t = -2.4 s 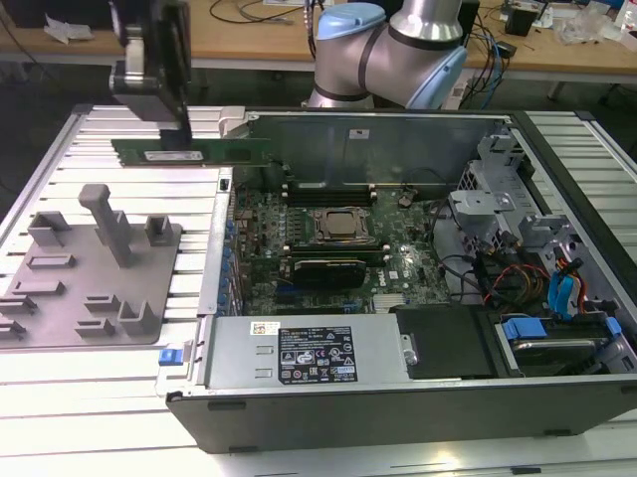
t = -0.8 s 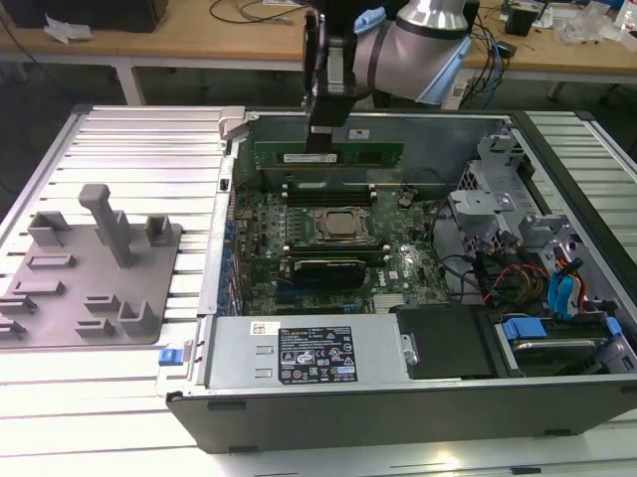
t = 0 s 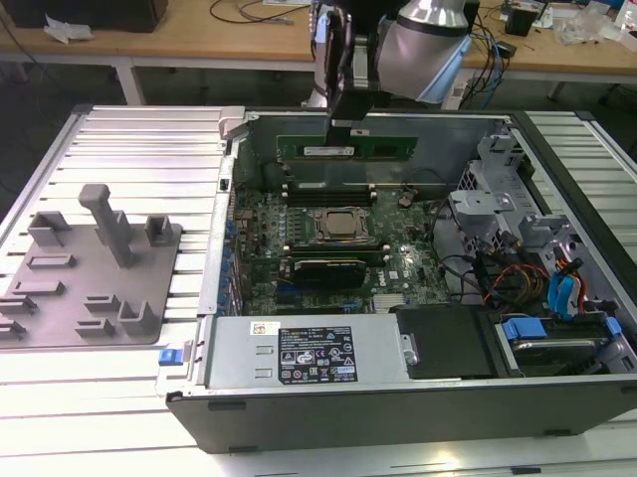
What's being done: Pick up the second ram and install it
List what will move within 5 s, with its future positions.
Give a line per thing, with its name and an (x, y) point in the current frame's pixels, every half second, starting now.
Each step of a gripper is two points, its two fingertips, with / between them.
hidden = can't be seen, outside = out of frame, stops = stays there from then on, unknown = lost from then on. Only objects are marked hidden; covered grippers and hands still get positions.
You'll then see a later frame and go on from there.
green RAM stick with white label: (346, 148) (352, 157) (353, 162) (351, 165) (350, 169) (348, 173) (347, 176) (345, 180) stops
gripper: (336, 152)/(336, 152) (342, 160)/(342, 160) (342, 164)/(342, 164) (339, 170)/(339, 170) (337, 173)/(337, 173) (335, 173)/(335, 173) (334, 178)/(334, 178) (333, 183)/(333, 183) stops

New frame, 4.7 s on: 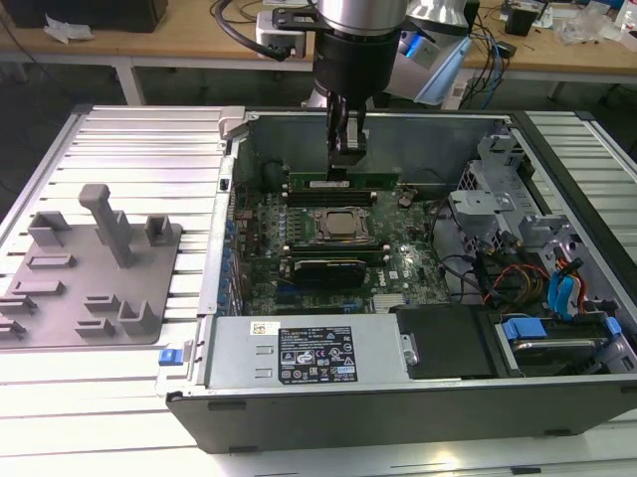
green RAM stick with white label: (344, 182) (344, 185) (342, 194) (341, 204) (341, 211) (340, 217) (339, 223) (338, 229) (337, 236) stops
gripper: (333, 186)/(333, 186) (333, 188)/(333, 188) (331, 203)/(331, 203) (330, 211)/(330, 211) (330, 217)/(330, 217) (329, 222)/(329, 222) (328, 229)/(328, 229) (328, 235)/(328, 235) (328, 241)/(328, 241) stops

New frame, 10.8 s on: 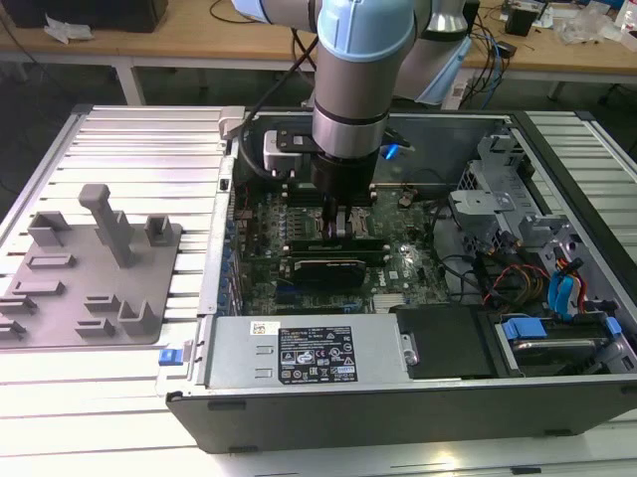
gripper: (327, 252)/(327, 252) (327, 253)/(327, 253) (327, 253)/(327, 253) (327, 253)/(327, 254) (328, 235)/(329, 239) (335, 232)/(336, 236) (339, 232)/(340, 236) (340, 232)/(340, 236) (340, 232)/(340, 236) (341, 234)/(341, 234) (351, 234)/(351, 234)

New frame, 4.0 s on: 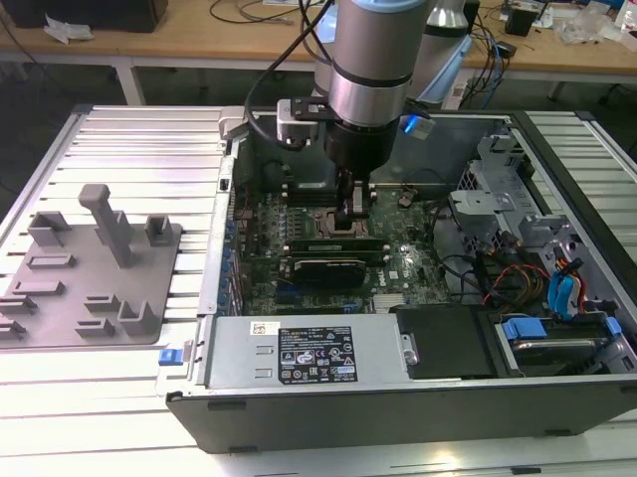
gripper: (340, 232)/(340, 236) (341, 234)/(341, 234) (351, 234)/(351, 234) (368, 233)/(368, 233) (377, 233)/(377, 233) (383, 234)/(383, 234) (380, 236)/(380, 236) (379, 240)/(379, 240) (377, 243)/(377, 243) stops

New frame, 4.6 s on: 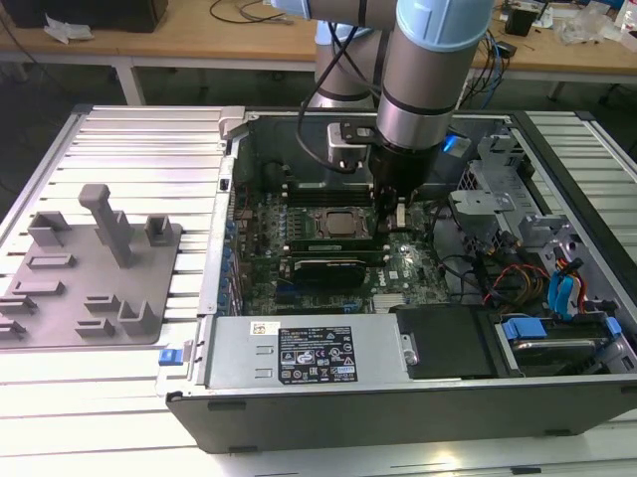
gripper: (377, 245)/(377, 245) (376, 245)/(376, 245) (376, 246)/(376, 246) (376, 247)/(376, 247) (376, 247)/(376, 247) (379, 237)/(379, 237) (371, 237)/(371, 237) (349, 237)/(349, 237) (332, 237)/(332, 237) (322, 238)/(322, 238) (318, 243)/(318, 243)

